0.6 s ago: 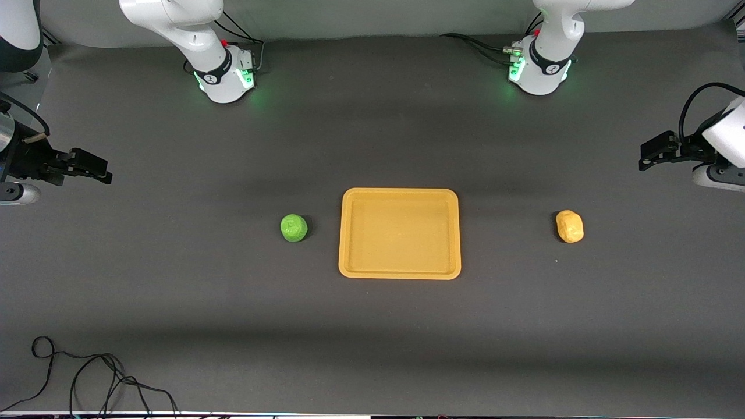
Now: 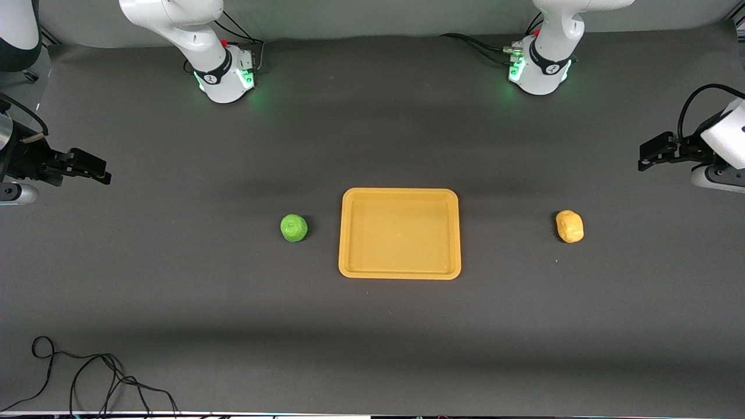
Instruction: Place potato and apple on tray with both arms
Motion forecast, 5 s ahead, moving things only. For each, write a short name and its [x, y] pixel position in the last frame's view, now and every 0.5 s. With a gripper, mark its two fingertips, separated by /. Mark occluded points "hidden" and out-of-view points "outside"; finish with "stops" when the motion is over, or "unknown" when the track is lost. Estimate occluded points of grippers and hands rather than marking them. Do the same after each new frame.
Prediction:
yellow potato: [569, 226] [569, 226] [569, 226] [569, 226] [569, 226] [543, 226] [495, 226] [447, 226] [436, 226] stops
robot's left gripper: [642, 167]/[692, 173] [637, 166]/[684, 173] [590, 190]/[627, 194] [559, 217]/[590, 222] [560, 224]/[587, 228] [548, 228]/[568, 228] [446, 218]/[466, 217] [432, 223]/[450, 223] [430, 229]/[461, 228] [502, 201]/[543, 199] [607, 163]/[654, 166]
robot's right gripper: [63, 182]/[107, 180] [63, 182]/[108, 180] [63, 182]/[108, 180] [65, 182]/[109, 180] [148, 169]/[192, 168] [212, 157]/[254, 156] [234, 179]/[269, 178] [262, 205]/[294, 203] [274, 223]/[304, 221] [283, 233]/[306, 231] [270, 229]/[294, 228]

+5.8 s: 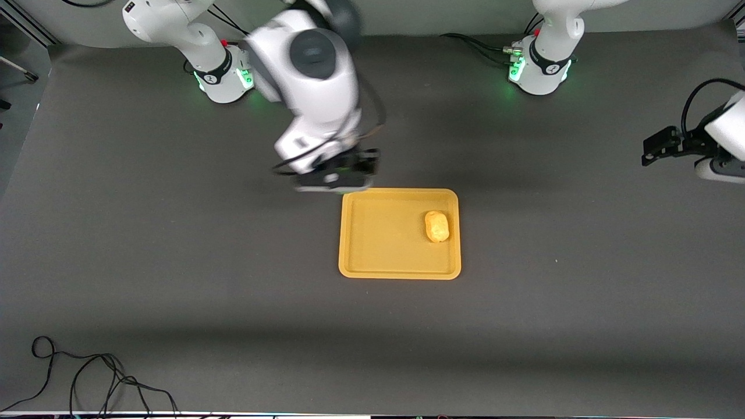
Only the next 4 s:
robot's right gripper: [330, 179]/[360, 180] [383, 200]/[409, 203] [383, 231]/[406, 234] [379, 234]/[406, 237] [375, 222]/[410, 225] [311, 187]/[353, 192] [169, 187]/[216, 188] [67, 185]/[112, 186] [57, 186]/[102, 186]

